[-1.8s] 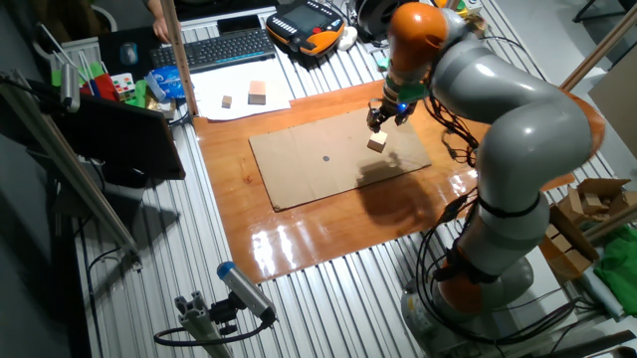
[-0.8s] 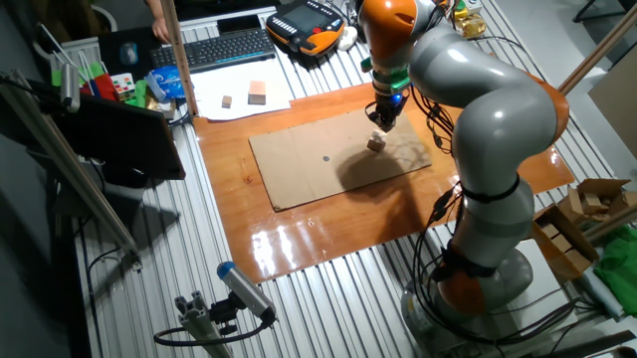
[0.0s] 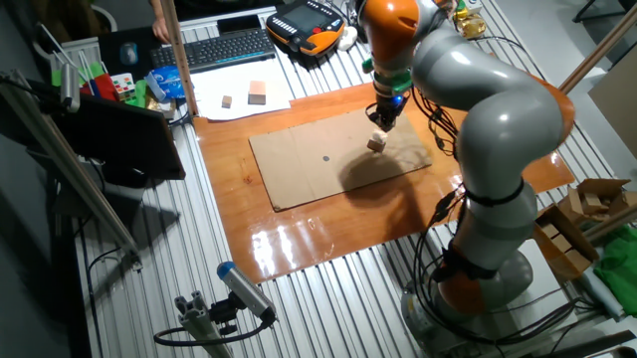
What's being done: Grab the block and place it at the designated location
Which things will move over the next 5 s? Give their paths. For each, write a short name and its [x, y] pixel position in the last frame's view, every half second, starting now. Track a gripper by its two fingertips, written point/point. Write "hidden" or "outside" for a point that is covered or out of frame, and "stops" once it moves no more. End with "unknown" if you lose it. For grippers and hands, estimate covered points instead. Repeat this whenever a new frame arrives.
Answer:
gripper: [385, 128]/[385, 128] [384, 128]/[384, 128] [384, 128]/[384, 128] [378, 129]/[383, 124] [368, 130]/[381, 119] [366, 131]/[380, 119] [365, 135]/[381, 122] [366, 137]/[382, 123] [367, 141]/[383, 127] stops

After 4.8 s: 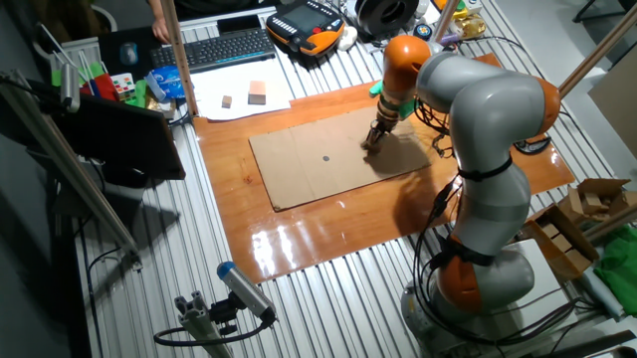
wooden block: [377, 141] [377, 141] [371, 137] [366, 133] [363, 136] [363, 137] [362, 135] [352, 138] [342, 141] [334, 145] [331, 151]
gripper: [370, 144]/[385, 130] [371, 143]/[381, 134] [369, 139]/[379, 131] [363, 136]/[373, 129] [355, 140]/[367, 135] [356, 141]/[369, 135] [355, 140]/[368, 136] [352, 140]/[365, 136] [336, 141]/[350, 138] [324, 149]/[338, 146] [322, 153]/[335, 149]

